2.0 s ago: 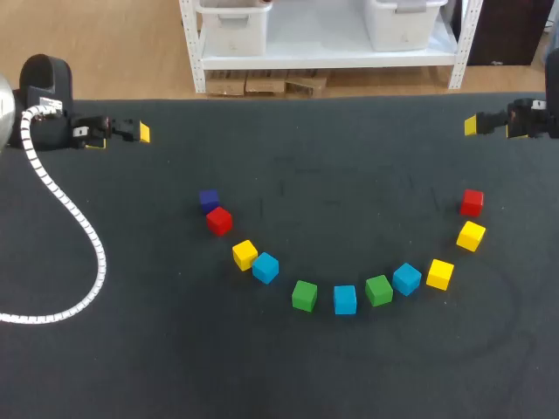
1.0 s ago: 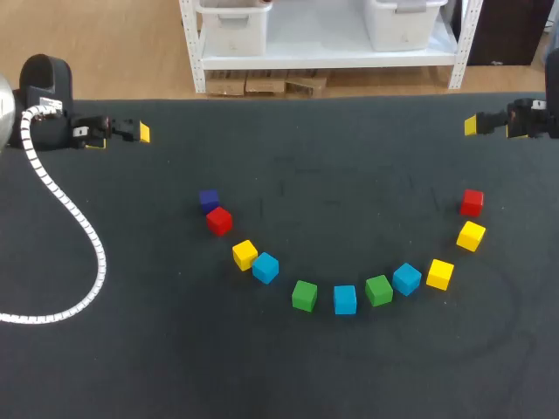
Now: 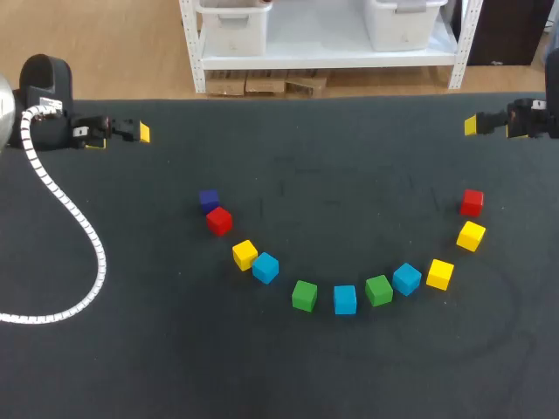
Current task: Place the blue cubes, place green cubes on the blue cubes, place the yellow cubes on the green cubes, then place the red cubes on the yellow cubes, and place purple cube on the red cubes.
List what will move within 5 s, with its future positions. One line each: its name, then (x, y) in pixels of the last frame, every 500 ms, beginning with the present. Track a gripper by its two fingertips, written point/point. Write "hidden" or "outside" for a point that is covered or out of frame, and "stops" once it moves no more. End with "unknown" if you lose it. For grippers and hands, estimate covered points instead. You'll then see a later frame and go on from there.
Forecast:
blue cube: (406, 279) (406, 279) (406, 279) (406, 279) (406, 279) (406, 279) (406, 279) (406, 279) (406, 279) (404, 273) (396, 254)
robot's right gripper: (469, 130)/(508, 133) (469, 130)/(508, 133) (467, 134)/(507, 136) (444, 155)/(480, 141) (422, 207)/(443, 169) (429, 258)/(424, 207) (426, 281)/(402, 233) (420, 292)/(395, 245) (419, 297)/(396, 252) (410, 284)/(401, 263) (406, 263)/(403, 247)

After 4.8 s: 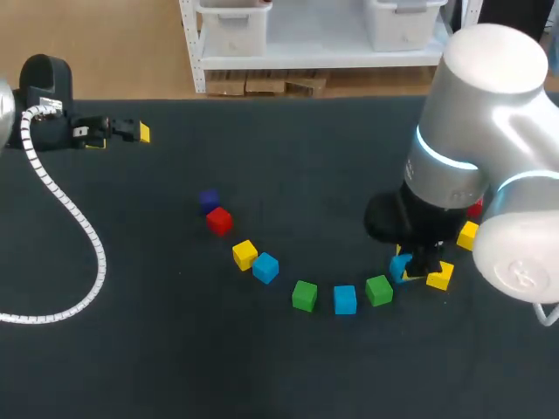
blue cube: (402, 268) (386, 232) (375, 213) (363, 202) (359, 199) (360, 199) (360, 199) (362, 197) (362, 197) (362, 197) hidden
robot's right gripper: (408, 276)/(403, 259) (392, 240)/(392, 225) (381, 218)/(379, 204) (366, 208)/(366, 195) (363, 204)/(364, 192) (362, 214)/(364, 185) (360, 208)/(363, 180) (361, 202)/(362, 190) (360, 209)/(362, 183) (354, 205)/(357, 169) (364, 230)/(363, 190)

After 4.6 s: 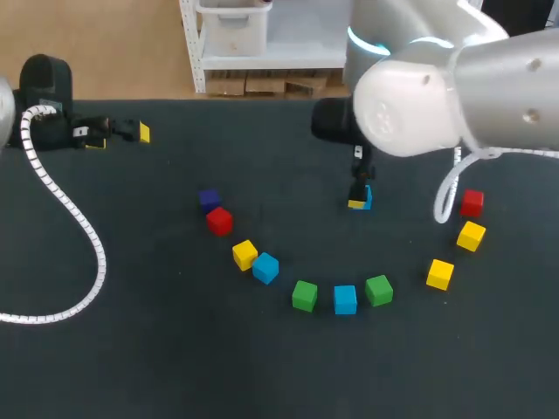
blue cube: (345, 299) (345, 299) (345, 299) (345, 297) (345, 291) (348, 259) (340, 225) (335, 211) (337, 201) (339, 195) (340, 196)
robot's right gripper: (357, 205)/(359, 169) (363, 243)/(362, 202) (358, 298)/(351, 250) (352, 317)/(345, 267) (346, 304)/(342, 275) (349, 268)/(347, 252) (345, 222)/(342, 207) (334, 220)/(331, 206) (338, 204)/(336, 191) stops

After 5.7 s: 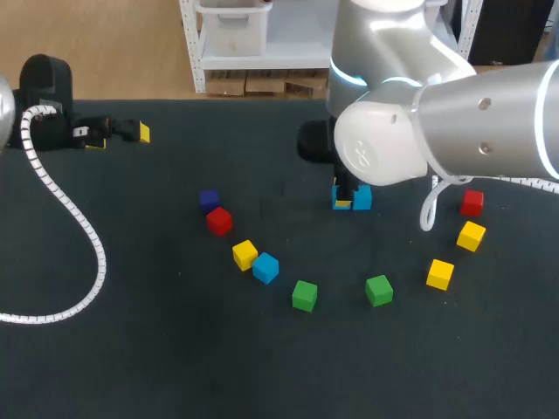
robot's left gripper: (103, 142)/(144, 137) (103, 142)/(144, 137) (103, 142)/(144, 137) (103, 142)/(144, 137) (103, 142)/(144, 137) (103, 142)/(144, 137) (103, 142)/(144, 137) (103, 142)/(144, 137) (103, 142)/(144, 137) (103, 142)/(145, 138) (129, 129)/(171, 147)
robot's right gripper: (342, 203)/(341, 191) (340, 204)/(338, 188) (340, 211)/(336, 176) (347, 184)/(346, 146) (375, 154)/(385, 116) (419, 126)/(442, 92) (456, 117)/(486, 85) (467, 119)/(499, 88) stops

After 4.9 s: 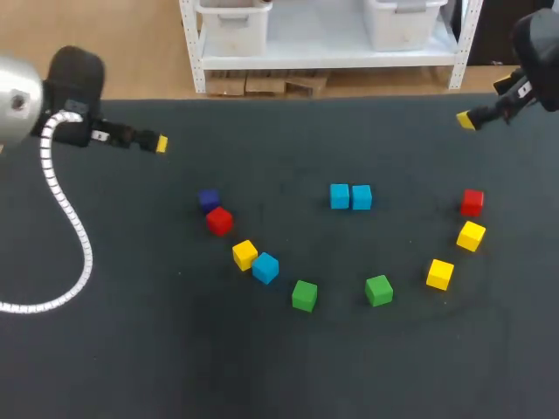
blue cube: (266, 268) (266, 268) (266, 268) (266, 268) (266, 268) (266, 268) (266, 268) (267, 259) (271, 243) (286, 221) (306, 205)
robot's left gripper: (119, 133)/(161, 145) (177, 130)/(211, 168) (212, 153)/(223, 201) (236, 185)/(235, 233) (258, 209)/(244, 255) (269, 228)/(246, 271) (277, 244)/(253, 287) (270, 256)/(260, 275) (268, 233)/(266, 248) (283, 215)/(282, 229) (304, 195)/(304, 208)

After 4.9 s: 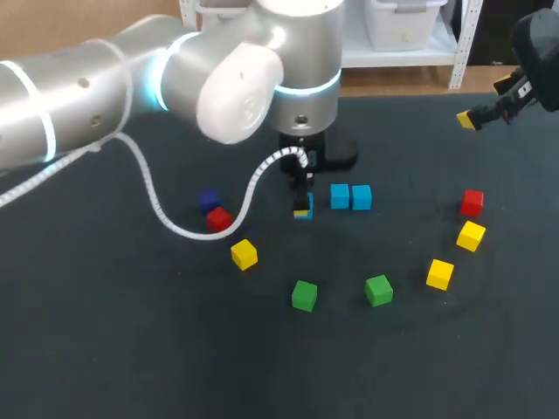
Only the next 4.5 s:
blue cube: (304, 206) (314, 199) stops
robot's left gripper: (301, 197)/(301, 211) (311, 191)/(312, 204) (315, 187)/(316, 199) (315, 188)/(316, 201) (315, 188)/(316, 199) (314, 181)/(316, 206) (315, 185)/(317, 200) (315, 187)/(317, 199) stops

